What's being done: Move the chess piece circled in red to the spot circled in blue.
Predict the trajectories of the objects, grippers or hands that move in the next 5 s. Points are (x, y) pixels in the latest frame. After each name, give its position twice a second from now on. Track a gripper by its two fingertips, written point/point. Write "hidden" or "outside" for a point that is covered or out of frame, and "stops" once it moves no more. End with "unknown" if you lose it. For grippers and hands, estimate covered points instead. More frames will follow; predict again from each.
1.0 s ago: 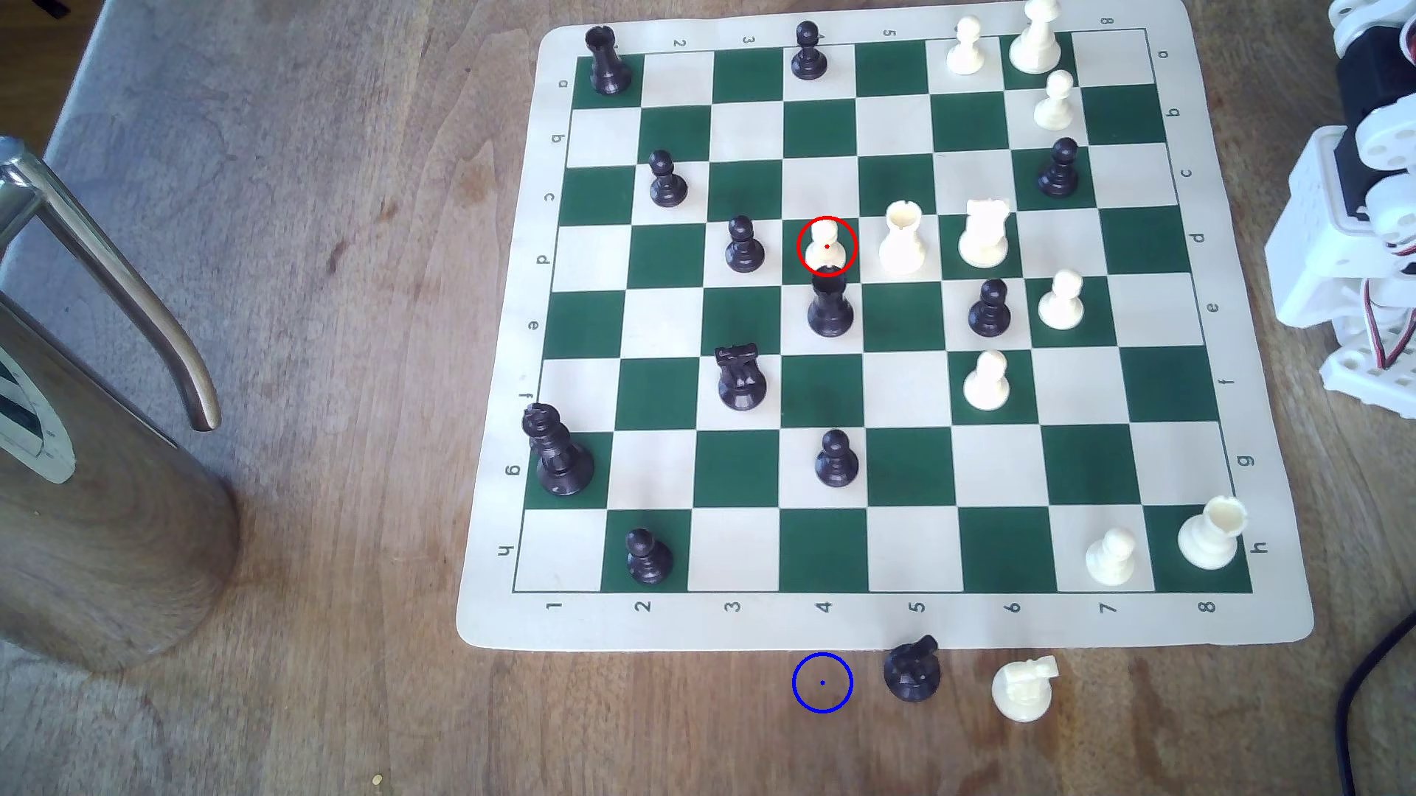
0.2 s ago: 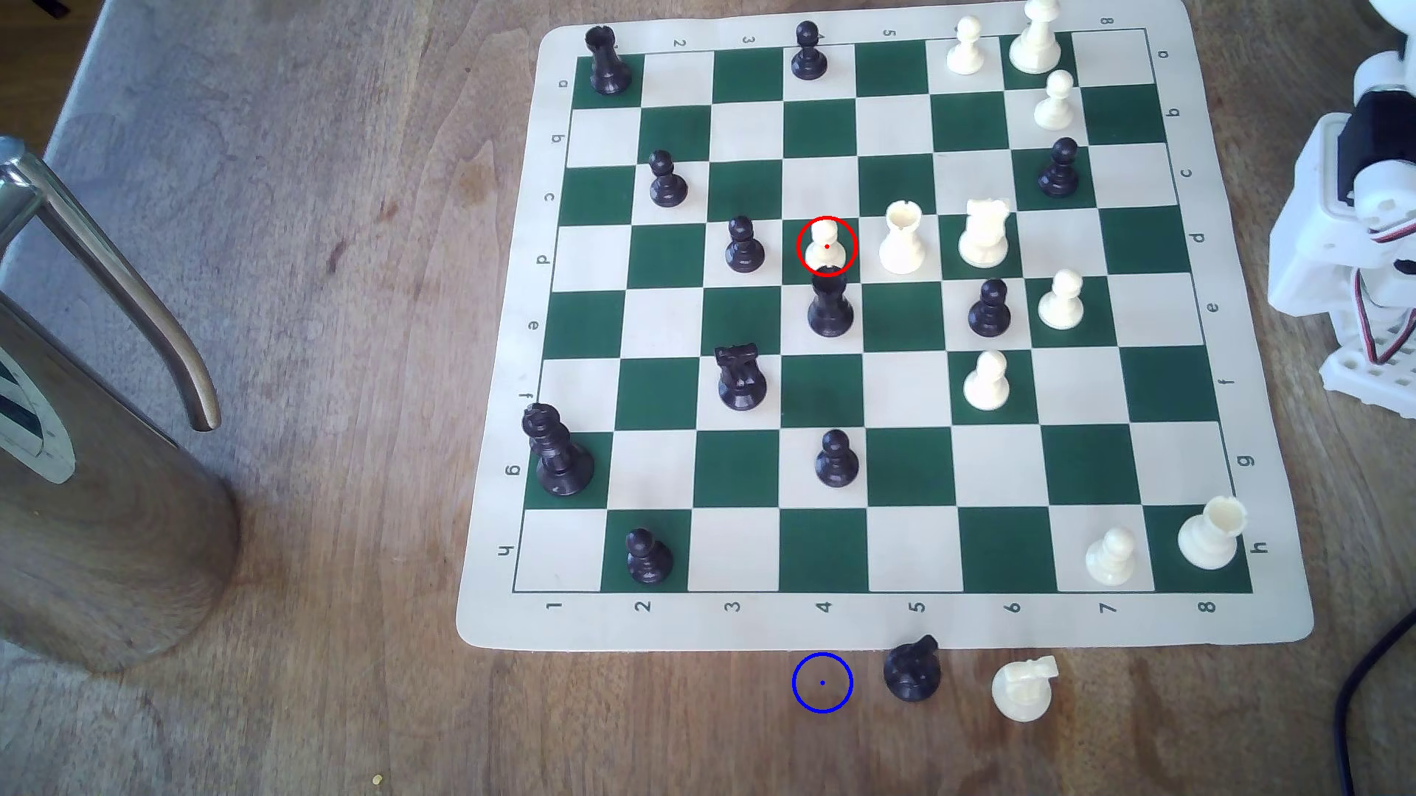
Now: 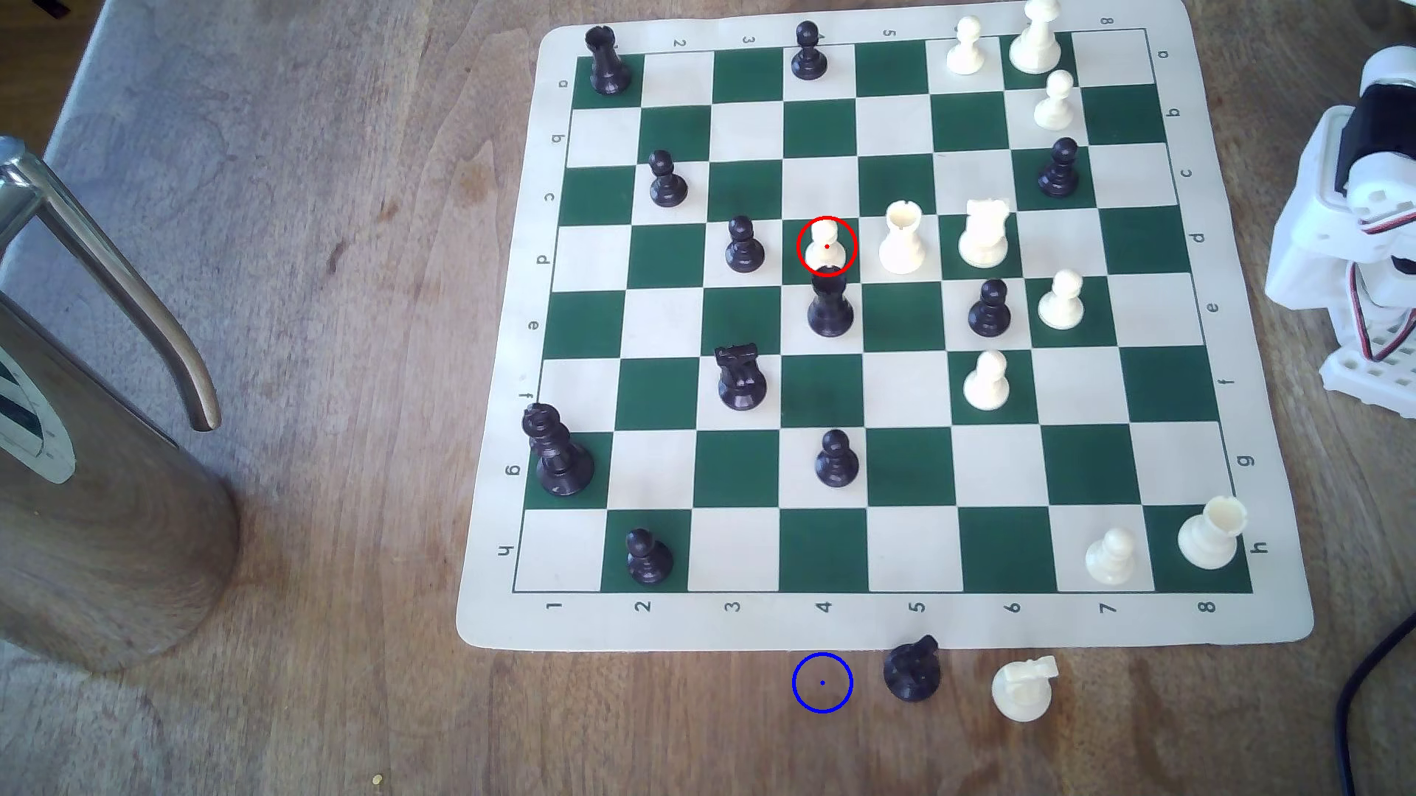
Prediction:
white pawn: (825, 245) (825, 245) (825, 245) (825, 245) (825, 245) (825, 245) (825, 245) (827, 245) (830, 243) (819, 223) (916, 497)
gripper: outside outside (849, 96)/(849, 97) (870, 150)/(860, 161) (832, 209)/(820, 224) (830, 216)/(814, 235) (832, 222)/(814, 242) (831, 240)/(822, 251) (827, 241)/(823, 246) (805, 212)/(801, 219) (899, 478)/(900, 487)

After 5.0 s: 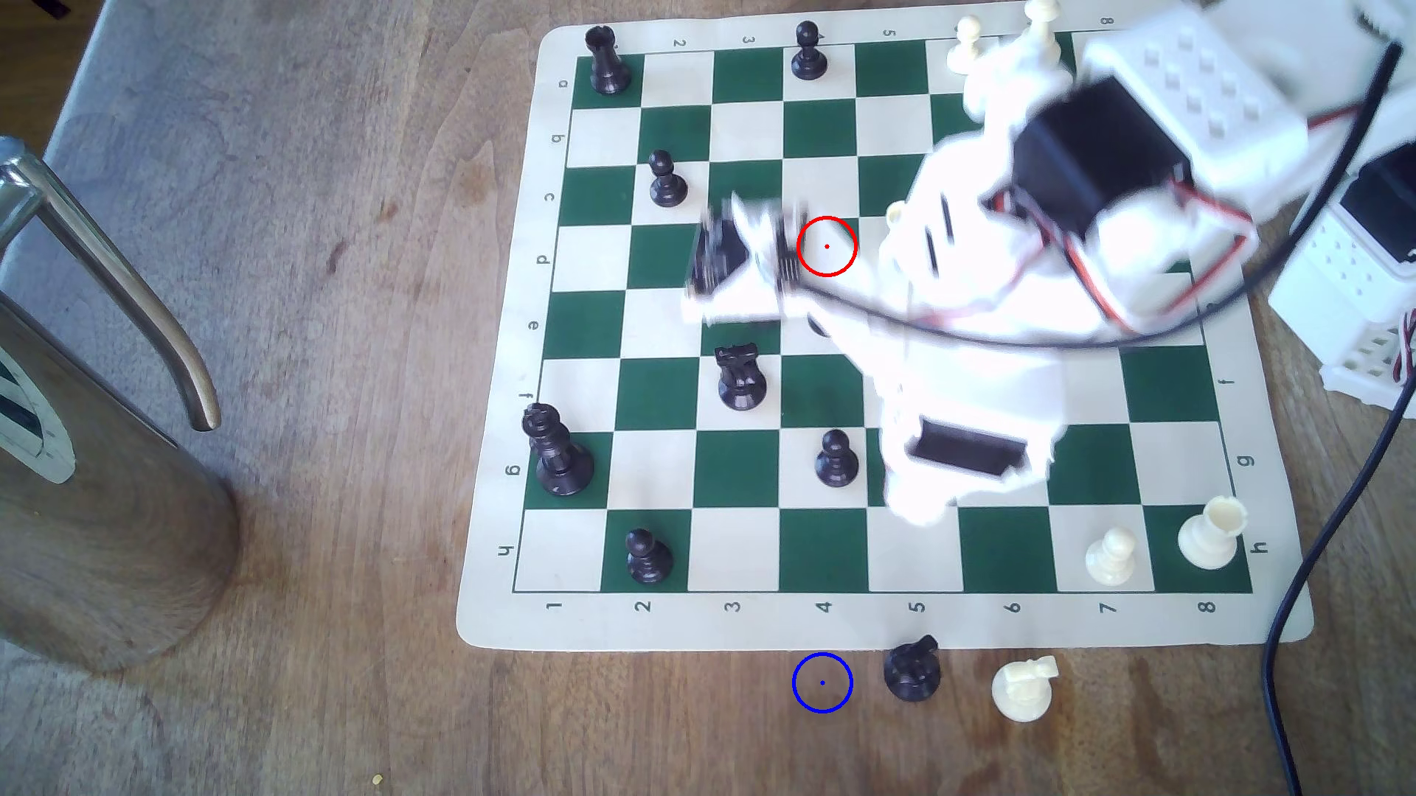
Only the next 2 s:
white pawn: (916, 497) (847, 615) (838, 638) (828, 660) (821, 679)
gripper: (899, 478)/(900, 487) (838, 599)/(840, 608) (810, 635)/(812, 644) (810, 665)/(811, 674) (810, 667)/(811, 676)

